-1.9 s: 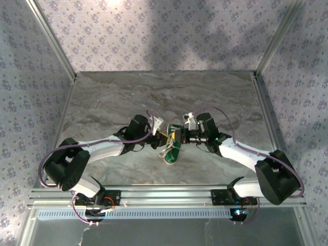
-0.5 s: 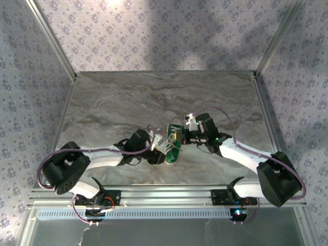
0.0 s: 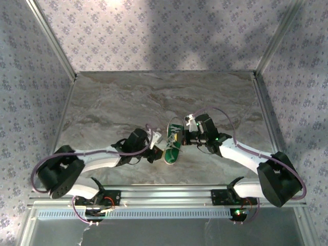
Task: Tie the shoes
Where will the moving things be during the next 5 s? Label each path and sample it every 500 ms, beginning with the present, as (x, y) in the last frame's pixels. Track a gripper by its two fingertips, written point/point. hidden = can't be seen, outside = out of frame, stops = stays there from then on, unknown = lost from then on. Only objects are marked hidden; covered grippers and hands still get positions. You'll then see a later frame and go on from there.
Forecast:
robot's left gripper: (164, 153)/(164, 153) (155, 144)/(155, 144) (155, 140)/(155, 140) (163, 137)/(163, 137) (172, 128)/(172, 128) (178, 130)/(179, 131) (165, 128)/(172, 130) (167, 135)/(172, 139) (170, 136)/(174, 139) (172, 138)/(172, 138) (169, 136)/(169, 136)
robot's right gripper: (175, 137)/(176, 137) (176, 136)/(176, 136) (175, 136)/(175, 136) (174, 136)/(174, 136) (173, 137)/(173, 137) (174, 138)/(174, 138) (176, 137)/(176, 137) (179, 134)/(179, 134) (181, 134)/(181, 134) stops

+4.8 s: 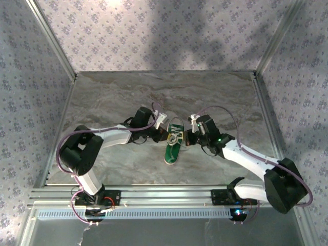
robot's left gripper: (170, 136)/(170, 136) (167, 136)/(167, 136) (162, 134)/(166, 135) (171, 139)/(171, 139) (171, 137)/(171, 138) (170, 137)/(171, 138) (169, 137)/(172, 138) (171, 139)/(172, 139) (171, 135)/(171, 135) (169, 139)/(169, 139) (164, 141)/(164, 141)

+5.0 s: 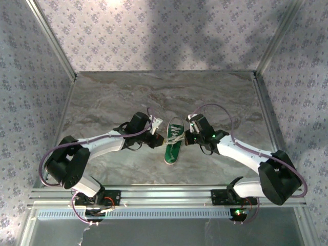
robot's left gripper: (164, 141)/(164, 141) (165, 139)/(165, 139) (163, 138)/(163, 138) (164, 144)/(164, 144) (161, 144)/(161, 144) (151, 129)/(159, 134) (154, 141)/(164, 142) (160, 144)/(167, 144) (163, 144)/(164, 144) (167, 140)/(167, 140) (163, 146)/(163, 146)
robot's right gripper: (187, 134)/(187, 134) (182, 131)/(182, 131) (180, 126)/(181, 126) stops

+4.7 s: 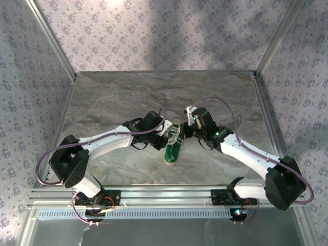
robot's left gripper: (166, 143)/(166, 143) (161, 146)/(161, 146) (160, 141)/(160, 141) (158, 143)/(158, 143) (159, 141)/(159, 141) (149, 132)/(161, 136) (150, 142)/(155, 142) (158, 132)/(162, 132) (162, 139)/(166, 140) (163, 141)/(167, 143) (164, 142)/(167, 143)

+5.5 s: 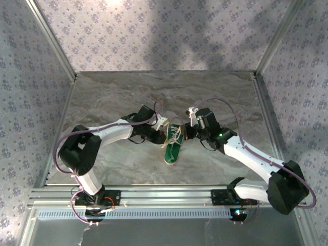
robot's left gripper: (166, 141)/(166, 141) (165, 141)/(165, 141) (161, 138)/(161, 138) (160, 135)/(160, 135) (157, 134)/(157, 134) (154, 134)/(154, 134) (153, 136)/(156, 137) (156, 135)/(162, 137) (160, 136)/(166, 139) (163, 137)/(169, 141) (167, 138)/(169, 140)
robot's right gripper: (181, 127)/(181, 127) (181, 128)/(182, 128) (183, 130)/(183, 130) (187, 132)/(187, 132) (190, 134)/(190, 134) (193, 134)/(193, 134) (189, 133)/(189, 133) stops

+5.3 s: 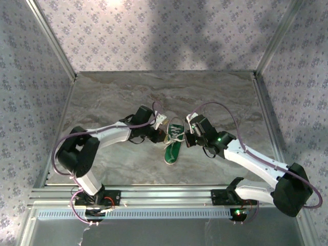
robot's left gripper: (166, 138)/(166, 138) (167, 134)/(167, 134) (165, 130)/(165, 130) (161, 133)/(161, 133) (158, 135)/(158, 135) (161, 136)/(161, 136) (161, 135)/(161, 135) (161, 136)/(161, 136) (161, 136)/(161, 136) (163, 134)/(163, 134) (160, 135)/(160, 135)
robot's right gripper: (187, 133)/(187, 133) (188, 131)/(188, 131) (195, 132)/(195, 132) (196, 135)/(196, 135) (198, 137)/(198, 137) (183, 133)/(190, 131) (181, 136)/(188, 135) (181, 136)/(184, 135) (183, 134)/(183, 134) (189, 130)/(189, 130) (193, 131)/(193, 131)

